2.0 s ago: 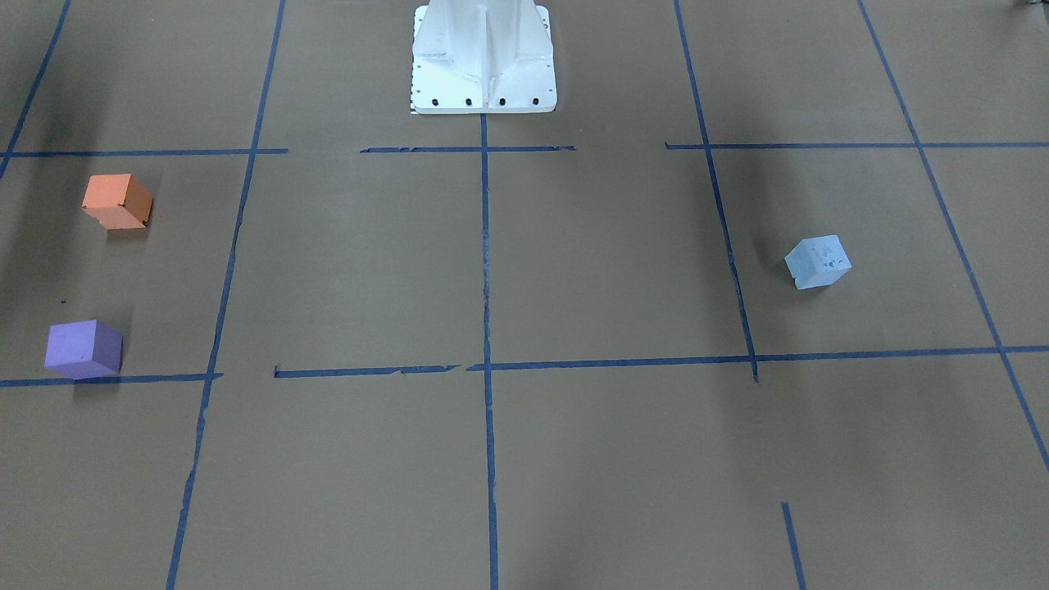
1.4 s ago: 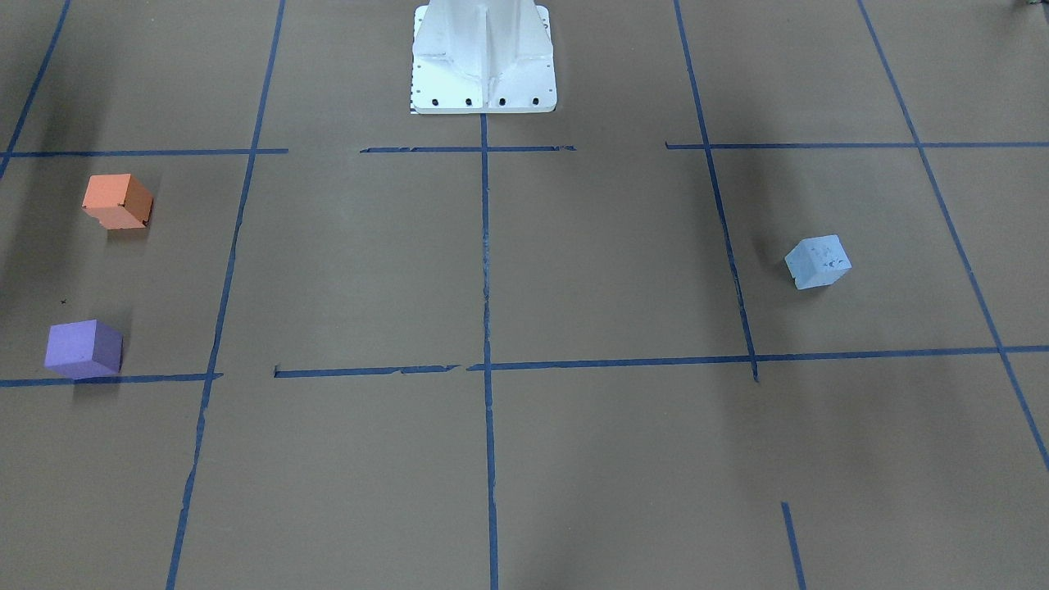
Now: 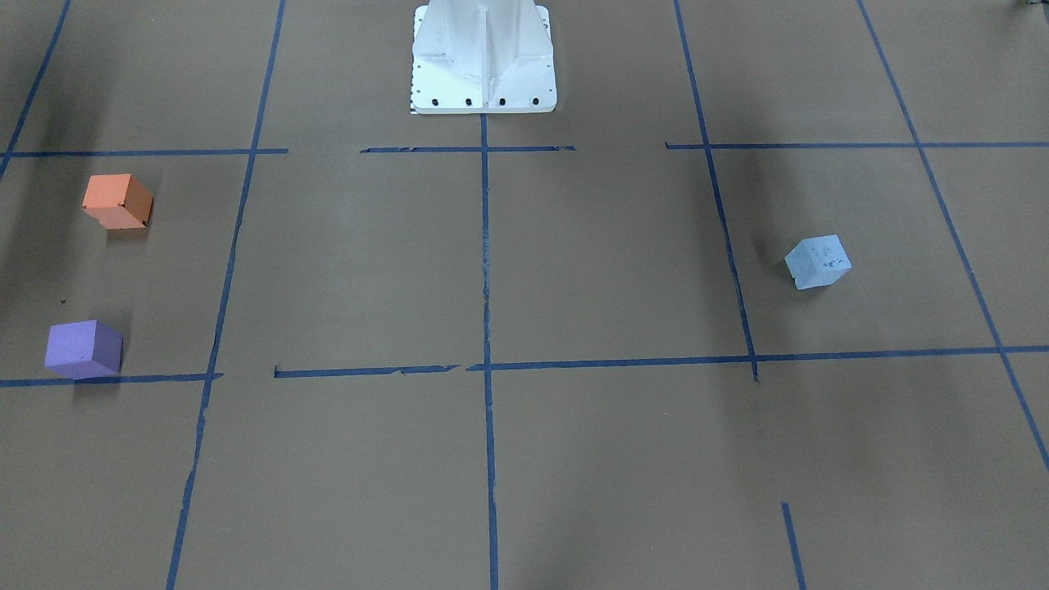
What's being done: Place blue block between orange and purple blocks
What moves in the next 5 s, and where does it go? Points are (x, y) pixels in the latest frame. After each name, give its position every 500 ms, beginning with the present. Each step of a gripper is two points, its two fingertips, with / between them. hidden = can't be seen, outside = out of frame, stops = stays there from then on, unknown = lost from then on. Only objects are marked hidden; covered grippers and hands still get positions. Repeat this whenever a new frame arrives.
light blue block: (818, 262) (818, 262) (818, 262) (818, 262) (814, 263) (803, 266) (791, 268) (760, 270) (644, 268) (557, 272) (500, 283)
robot's left gripper: outside outside (1020, 218)/(965, 212) (897, 230)/(848, 233) (839, 241)/(791, 244) (837, 268)/(787, 273) (830, 279)/(787, 283) (783, 292)/(751, 292) (661, 286)/(627, 281) (556, 288)/(524, 284) (511, 298)/(479, 296)

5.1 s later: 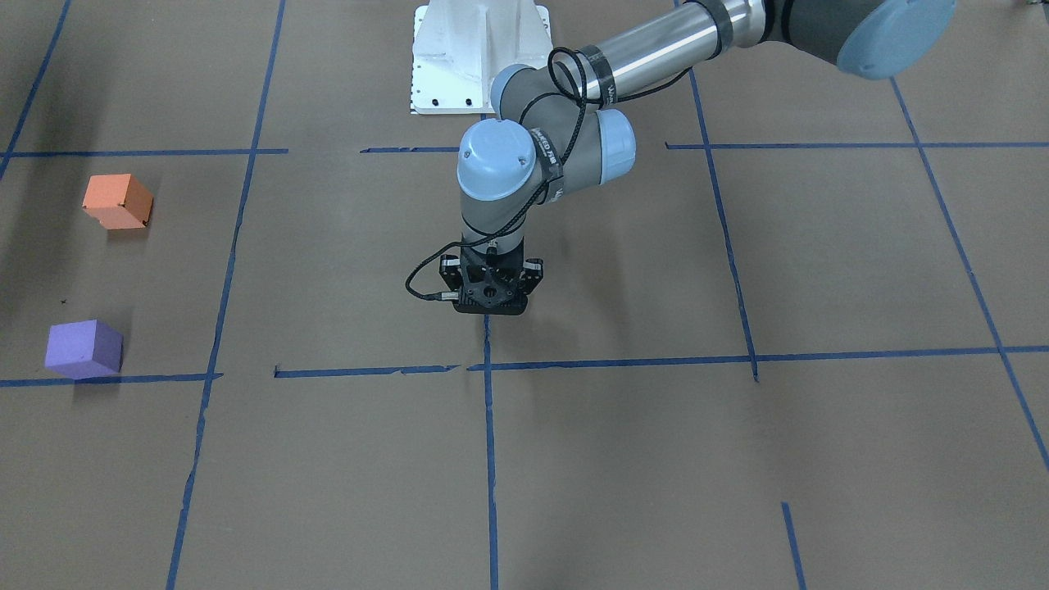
light blue block: (488, 285) (488, 287) (488, 287) (488, 287) (488, 287) (488, 287) (488, 287) (488, 287) (482, 286) (474, 285) (458, 282)
robot's left gripper: (507, 300)/(476, 298) (505, 302)/(465, 300) (514, 292)/(454, 289) (578, 259)/(516, 254) (685, 218)/(624, 209) (766, 198)/(704, 186) stops
robot's right gripper: outside outside outside (123, 225)/(69, 224) (342, 242)/(289, 234) (466, 255)/(412, 239) (499, 278)/(445, 263) (508, 284)/(453, 273) (512, 291)/(458, 281) (509, 295)/(466, 288) (481, 289)/(446, 283)

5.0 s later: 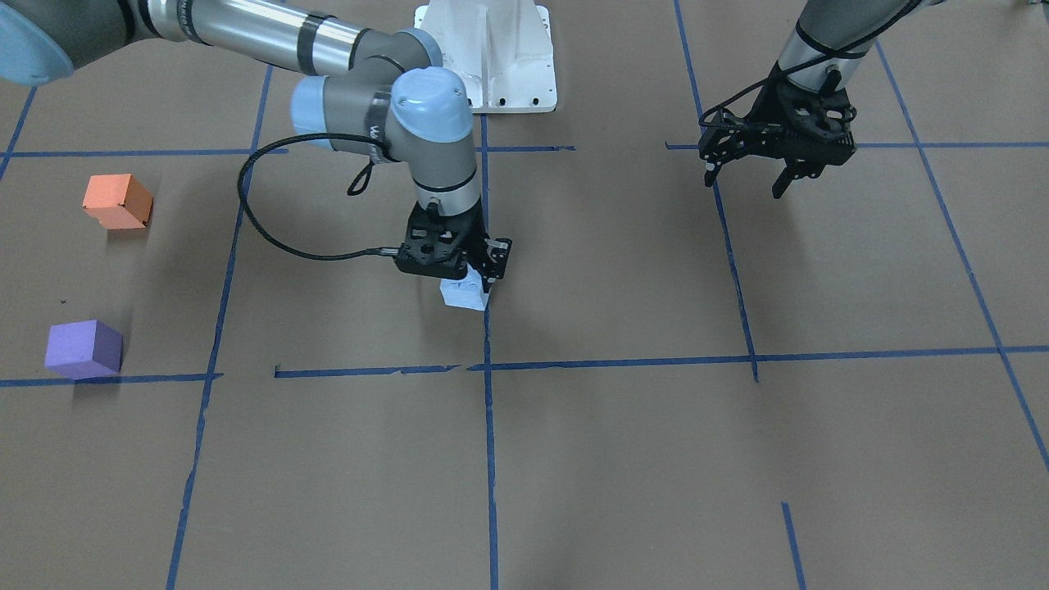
light blue block: (467, 284) (340, 264) (213, 244) (107, 230) (107, 245) (106, 255) (105, 259) stops
robot's left gripper: (771, 195)/(709, 184) (772, 195)/(710, 184) (772, 195)/(710, 184) (771, 194)/(709, 183) (771, 192)/(709, 181) (770, 192)/(708, 180) (770, 192)/(708, 180) (771, 192)/(708, 181) (771, 192)/(708, 180) (784, 193)/(721, 183) (856, 198)/(791, 183)
robot's right gripper: (489, 291)/(453, 286) (345, 247)/(309, 243) (183, 221)/(144, 220) (128, 234)/(89, 233) (130, 252)/(93, 252) (128, 261)/(90, 260) (128, 268)/(90, 267) (127, 270)/(89, 269) (128, 270)/(81, 269) (110, 266)/(46, 264) (11, 234)/outside

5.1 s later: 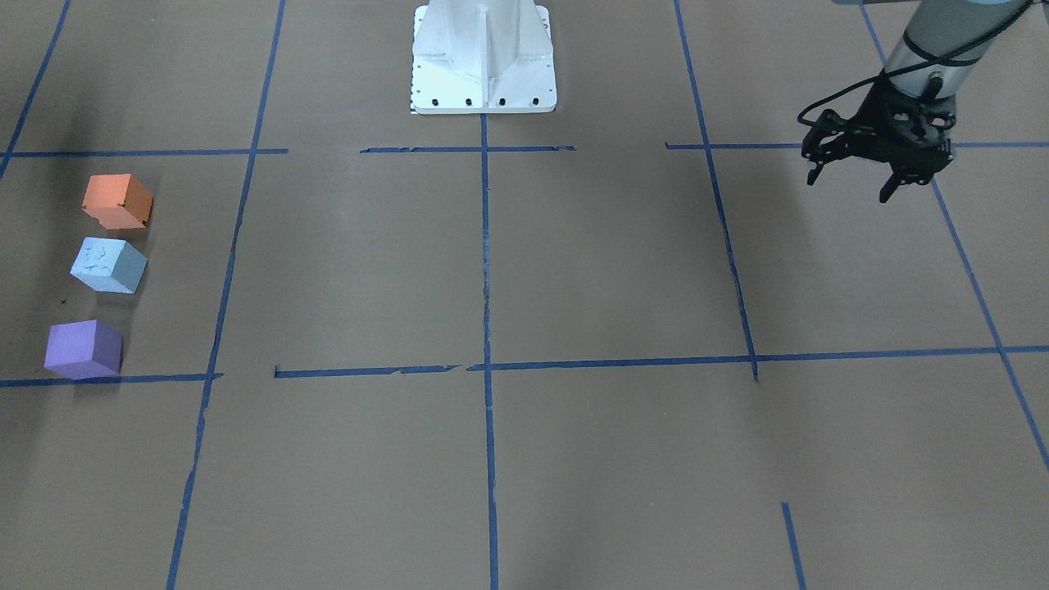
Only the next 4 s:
robot's left gripper: (876, 199)/(810, 183) (970, 194)/(902, 174) (1027, 205)/(963, 185) outside/(1013, 185) outside/(1045, 174) outside/(1042, 170) stops

